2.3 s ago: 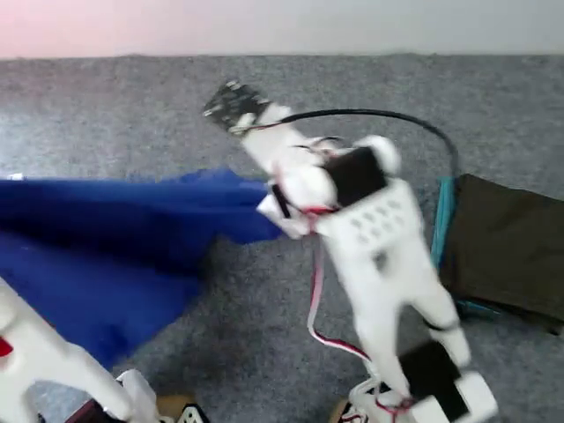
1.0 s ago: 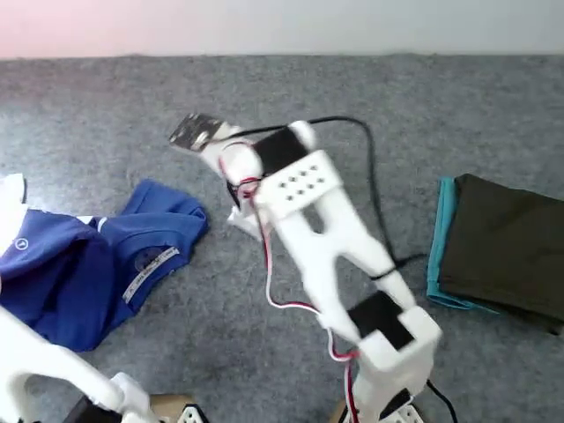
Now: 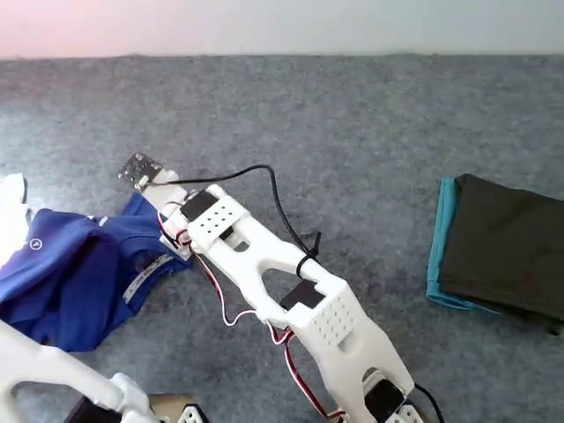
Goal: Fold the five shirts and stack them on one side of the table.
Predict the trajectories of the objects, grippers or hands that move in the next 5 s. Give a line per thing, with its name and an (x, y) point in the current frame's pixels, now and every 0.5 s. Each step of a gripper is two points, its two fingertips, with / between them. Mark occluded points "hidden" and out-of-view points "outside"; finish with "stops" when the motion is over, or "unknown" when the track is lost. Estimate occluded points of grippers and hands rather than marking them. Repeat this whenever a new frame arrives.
blue printed T-shirt: (86, 271) (92, 275) (134, 277) (197, 291) (203, 293) (203, 293) (203, 293) (221, 271) (254, 233) (295, 197) (309, 194)
left gripper: outside outside (2, 322)/(11, 322) (4, 322)/(16, 322) (7, 322)/(21, 322) (7, 322)/(21, 322) (7, 320)/(21, 320) (6, 316)/(19, 316) (3, 308)/(15, 308) (3, 277)/(13, 275) (10, 240)/(22, 232)
right gripper: (182, 256)/(199, 231) (195, 253)/(202, 248) (238, 253)/(246, 248) (302, 293)/(312, 286) (290, 270)/(311, 255) (280, 263)/(301, 250) (275, 265)/(288, 258) (293, 234)/(301, 230) (320, 167)/(328, 160) (339, 53)/(351, 39) (335, 21)/(351, 11)

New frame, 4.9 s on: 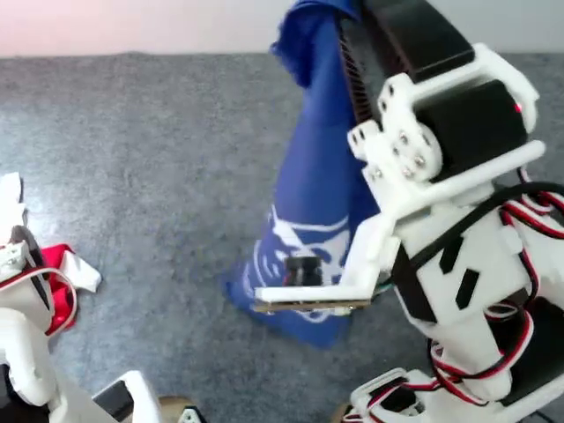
blue printed T-shirt: (313, 189) (291, 213) (270, 236) (248, 260) (265, 274) (279, 275) (282, 276) (282, 277) (276, 272) (270, 215) (269, 164)
left gripper: (9, 237)/(21, 228) (13, 251)/(27, 245) (17, 265)/(32, 262) (21, 278)/(38, 278) (95, 243)/(141, 245) (201, 213)/(237, 218) (253, 221)/(279, 230) (264, 228)/(275, 232) (241, 196)/(248, 198) (158, 126)/(166, 128) (49, 77)/(62, 78)
right gripper: (338, 12)/(355, 3) (320, 57)/(333, 46) (301, 101)/(310, 90) (282, 145)/(287, 133) (361, 261)/(368, 254) (397, 291)/(404, 286) (400, 300)/(407, 295) (399, 302)/(406, 297) (399, 302)/(406, 297) (439, 212)/(448, 206) (511, 98)/(526, 89)

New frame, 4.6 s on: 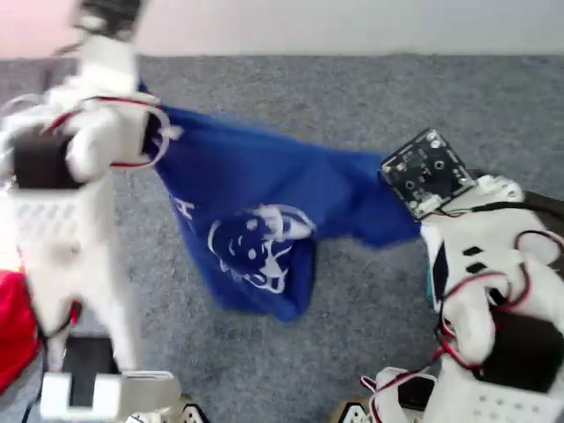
blue printed T-shirt: (269, 201) (269, 154) (282, 242) (273, 278) (281, 278) stops
left gripper: (138, 110)/(147, 113) (26, 69)/(41, 69) (128, 194)/(137, 196) (139, 302)/(155, 308) (146, 294)/(174, 307) (191, 298)/(215, 316) (244, 321)/(262, 344) (270, 334)/(286, 356) (276, 334)/(287, 348) (276, 324)/(283, 330) (250, 309)/(257, 314)
right gripper: (449, 189)/(458, 183) (527, 75)/(543, 65) (449, 159)/(459, 150) (425, 226)/(432, 220) (434, 221)/(442, 215) stops

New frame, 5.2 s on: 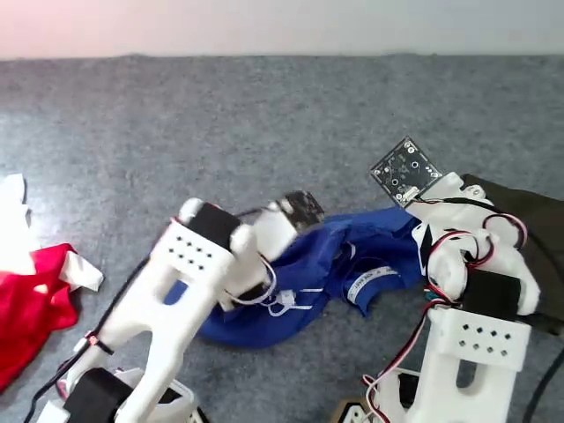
left gripper: (236, 301)/(243, 306) (251, 323)/(271, 340) (230, 308)/(242, 317) (217, 285)/(227, 290) (212, 269)/(229, 278) (244, 335)/(261, 353) (247, 346)/(263, 363) (250, 352)/(261, 363) (249, 347)/(256, 352) (238, 296)/(245, 300) (245, 336)/(252, 340)

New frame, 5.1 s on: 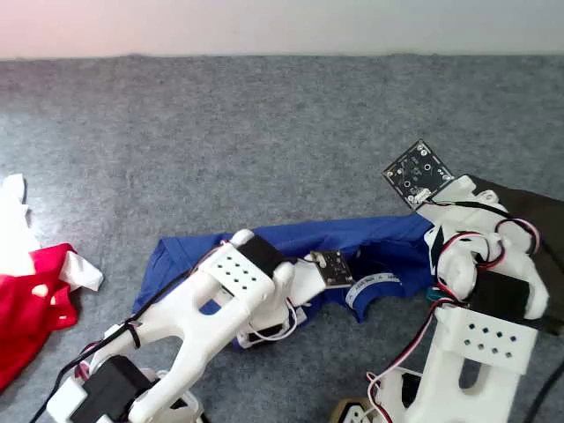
blue printed T-shirt: (280, 278) (280, 277) (284, 273) (288, 211) (278, 176) (275, 243) (264, 227) (260, 216) (257, 205) (254, 192) (252, 222)
left gripper: (246, 344)/(253, 348) (241, 328)/(248, 332) (222, 293)/(229, 298) (107, 145)/(117, 147) (4, 95)/(19, 97) outside (104, 143)/(114, 145) (115, 135)/(124, 137) (123, 108)/(132, 109) (119, 76)/(128, 77) (122, 141)/(130, 144)
right gripper: (446, 226)/(454, 221) (446, 226)/(454, 221) (451, 220)/(459, 215) (514, 140)/(526, 130) (548, 115)/(562, 108) outside (429, 90)/(441, 78) (401, 77)/(412, 65) (370, 60)/(380, 49) (365, 45)/(375, 34) (359, 123)/(368, 116)

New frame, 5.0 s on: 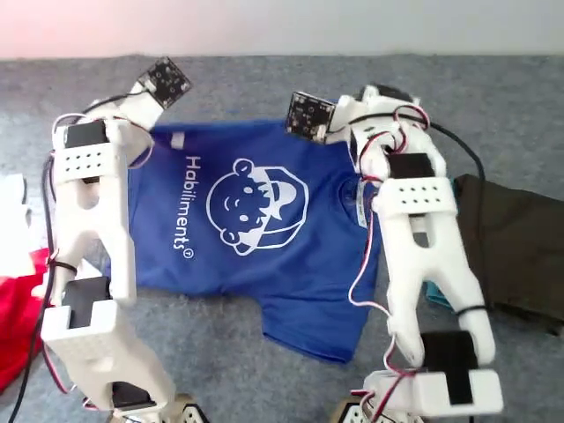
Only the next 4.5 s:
blue printed T-shirt: (252, 222) (252, 252) (250, 253) (248, 255) stops
left gripper: (122, 141)/(130, 144) (126, 209)/(135, 212) (114, 217)/(126, 222) (103, 225)/(118, 231) (90, 230)/(109, 238) (75, 225)/(100, 238) (64, 222)/(93, 228) (50, 224)/(81, 226) (40, 229)/(69, 231) (40, 229)/(69, 230)
right gripper: (359, 123)/(368, 116) (368, 233)/(375, 227) (352, 260)/(361, 254) (337, 288)/(346, 282) (326, 306)/(338, 298) (332, 287)/(353, 271) (325, 315)/(346, 299) (329, 336)/(350, 320) (339, 341)/(359, 325) (327, 335)/(347, 319)

